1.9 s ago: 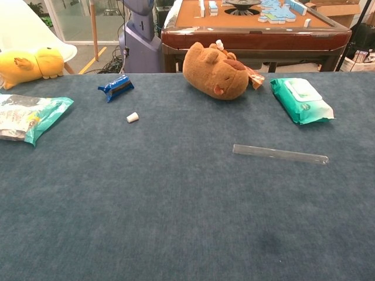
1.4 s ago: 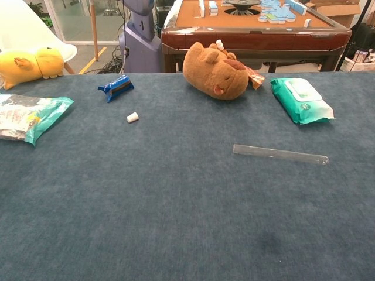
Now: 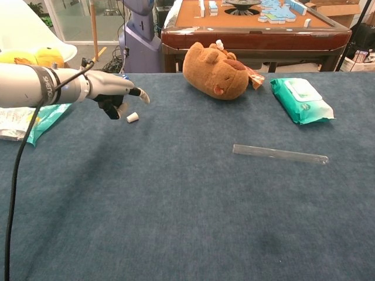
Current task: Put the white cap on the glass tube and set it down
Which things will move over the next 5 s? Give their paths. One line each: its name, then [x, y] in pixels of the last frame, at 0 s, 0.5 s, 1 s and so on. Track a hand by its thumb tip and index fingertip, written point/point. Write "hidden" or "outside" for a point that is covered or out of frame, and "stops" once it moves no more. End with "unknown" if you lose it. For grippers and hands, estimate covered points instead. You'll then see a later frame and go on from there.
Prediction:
white cap: [132, 118] [132, 118] [132, 118] [128, 118] [125, 119] stops
left robot hand: [127, 105]/[148, 102] [126, 109]/[145, 108] [121, 116]/[139, 114] [112, 116]/[131, 115] [109, 115]/[127, 113] [119, 112]/[133, 104] [125, 116]/[133, 107] [125, 119]/[130, 111] [124, 119]/[128, 114] stops

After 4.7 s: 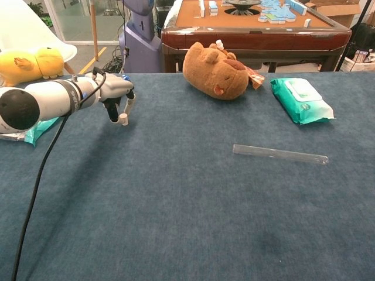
white cap: [124, 119] [125, 117] [125, 112] [108, 113] [101, 120] [99, 127] [101, 129] [99, 130] [96, 116] [93, 72] [100, 48]
clear glass tube: [281, 155] [281, 155] [281, 155] [281, 155] [281, 155] [281, 155] [281, 155] [281, 155] [271, 146] [241, 105] [210, 95]
left robot hand: [122, 119]/[126, 115] [124, 118]/[127, 113] [125, 114]/[126, 108] [108, 115]/[110, 108] [100, 122]/[102, 114] [99, 129]/[101, 121] [99, 131]/[102, 123] [98, 132]/[101, 124] [95, 118]/[97, 110] [91, 73]/[92, 66] [97, 48]/[99, 42]
right robot hand: outside outside outside [360, 125]/[348, 103] [315, 137]/[311, 124] [287, 149]/[286, 139] [272, 154]/[272, 145] [267, 157]/[269, 149] [258, 146]/[261, 139] [232, 104]/[235, 98] [204, 95]/[207, 89]

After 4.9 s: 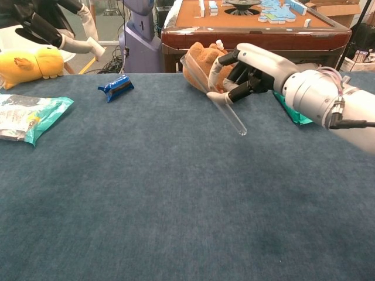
white cap: [96, 47] [116, 48] [131, 49] [140, 53] [142, 54] [142, 53] [142, 55] [157, 72] [183, 107] [199, 130] [206, 141]
clear glass tube: [214, 95] [192, 97] [180, 95] [179, 97] [179, 96] [179, 95] [180, 95] [203, 100] [233, 119] [248, 136] [253, 146]
left robot hand: [93, 47]/[95, 42] [113, 48]/[115, 42] [128, 49]/[129, 43] [139, 52]/[139, 46] [140, 54]/[141, 47] [141, 54]/[141, 47] [139, 55]/[148, 43] [118, 59]/[134, 39] [94, 69]/[111, 39] [85, 80]/[103, 47] [84, 90]/[103, 56]
right robot hand: [208, 94]/[212, 89] [186, 97]/[190, 91] [174, 96]/[178, 90] [173, 97]/[176, 90] [171, 95]/[175, 88] [170, 94]/[174, 87] [171, 93]/[175, 87] [192, 100]/[195, 93] [220, 120]/[221, 114] [234, 138]/[235, 132] [240, 150]/[240, 141]

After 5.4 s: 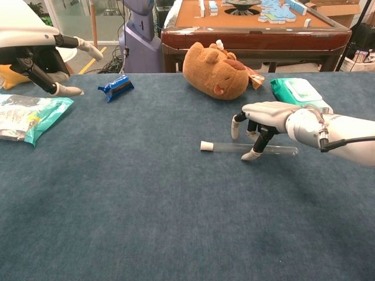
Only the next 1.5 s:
left robot hand: [83, 92]/[101, 59] [49, 83]/[66, 50] [12, 80]/[28, 49] outside
right robot hand: [242, 158]/[235, 139] [282, 115]/[274, 94] [336, 73]/[327, 53] outside

